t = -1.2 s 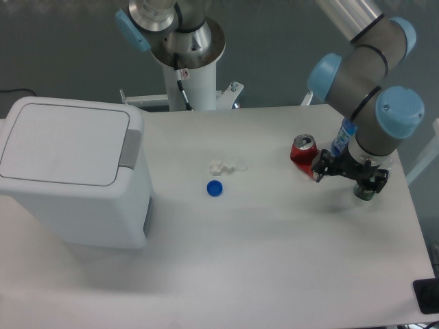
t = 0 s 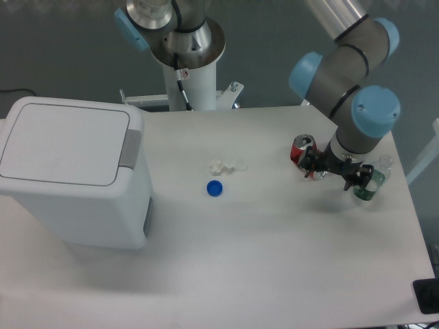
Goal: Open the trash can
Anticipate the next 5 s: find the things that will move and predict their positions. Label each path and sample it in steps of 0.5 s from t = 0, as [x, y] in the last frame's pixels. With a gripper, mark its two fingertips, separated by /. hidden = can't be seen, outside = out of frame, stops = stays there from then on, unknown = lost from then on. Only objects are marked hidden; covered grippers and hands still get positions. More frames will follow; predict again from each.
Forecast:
white trash can lid: [64, 144] [64, 144] [64, 144] [64, 144] [64, 144] [64, 144] [64, 144] [64, 144] [64, 144] [49, 136] [25, 124]
gripper: [343, 187]/[307, 175] [324, 187]/[293, 182] [273, 184]/[270, 183] [231, 175]/[228, 174] [193, 167]/[190, 167] [157, 160]/[154, 159] [142, 154]/[139, 153] [133, 154]/[130, 153] stops

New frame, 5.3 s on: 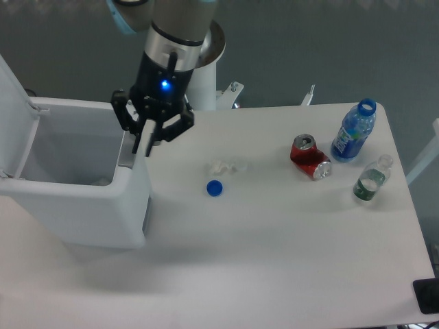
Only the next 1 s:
gripper: [146, 153]/[132, 149] [219, 151]/[170, 144] [288, 166]/[243, 160]

